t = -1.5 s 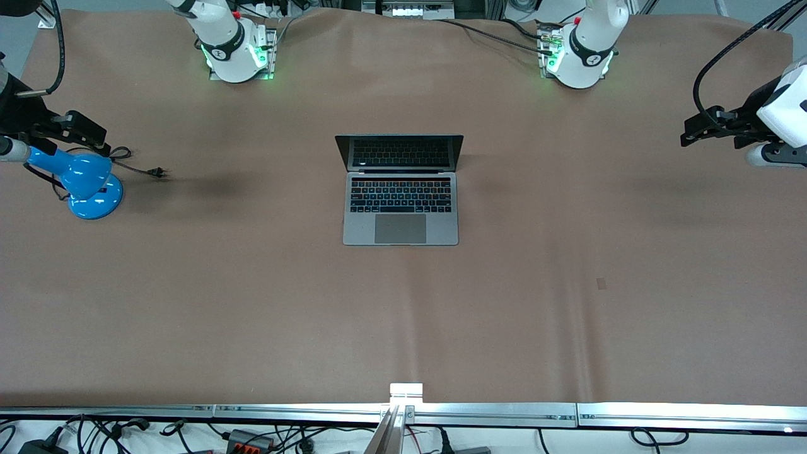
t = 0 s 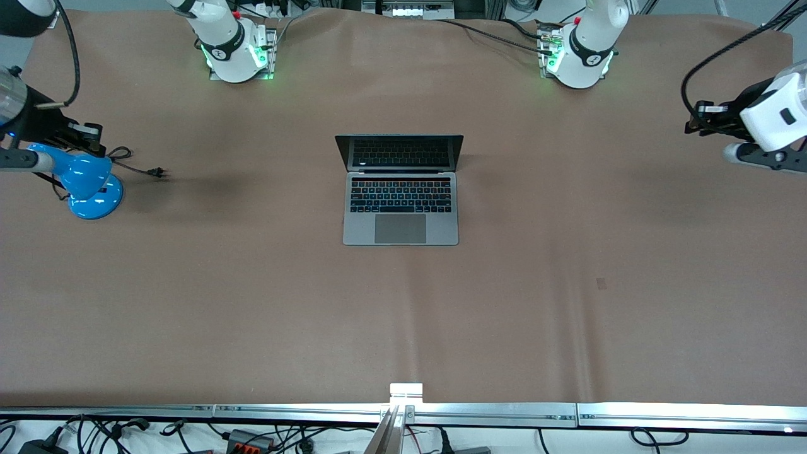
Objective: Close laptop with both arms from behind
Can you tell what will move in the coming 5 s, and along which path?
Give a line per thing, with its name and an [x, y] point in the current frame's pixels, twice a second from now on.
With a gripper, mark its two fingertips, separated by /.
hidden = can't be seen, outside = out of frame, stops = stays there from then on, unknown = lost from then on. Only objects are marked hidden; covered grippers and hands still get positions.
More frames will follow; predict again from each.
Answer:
silver laptop: [400, 190] [400, 190] [400, 190] [400, 190] [400, 191] [400, 196] [400, 205] stops
robot's left gripper: [685, 129]/[699, 131] [630, 155]/[630, 155] [538, 147]/[539, 147] [487, 112]/[487, 112] [458, 117]/[459, 117] [449, 139]/[449, 139] [444, 156]/[444, 156] [442, 184]/[443, 184] [442, 199]/[443, 199] [436, 205]/[436, 205] [449, 210]/[450, 211]
robot's right gripper: [103, 154]/[103, 154] [183, 158]/[183, 158] [287, 131]/[287, 131] [339, 114]/[339, 114] [353, 127]/[353, 127] [358, 146]/[358, 146] [355, 170]/[355, 170] [357, 196]/[357, 196] [360, 215]/[360, 215] [360, 221]/[361, 221] [357, 225]/[357, 225]

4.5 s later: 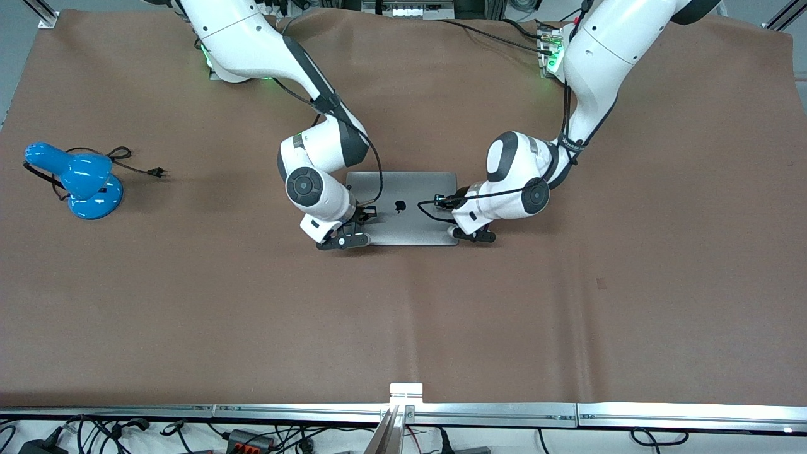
robot's left gripper: [436, 205]/[436, 205] [453, 211]/[453, 211] [527, 210]/[530, 210] [650, 185]/[678, 188] [687, 159]/[734, 157] [671, 166]/[718, 165] stops
robot's right gripper: [360, 222]/[360, 222] [356, 225]/[356, 225] [322, 227]/[322, 227] [246, 203]/[247, 203] [176, 213]/[208, 213] [113, 215]/[164, 219] [56, 213]/[106, 216] [39, 207]/[91, 209] [53, 178]/[103, 179] [56, 161]/[105, 162] [56, 158]/[105, 159]

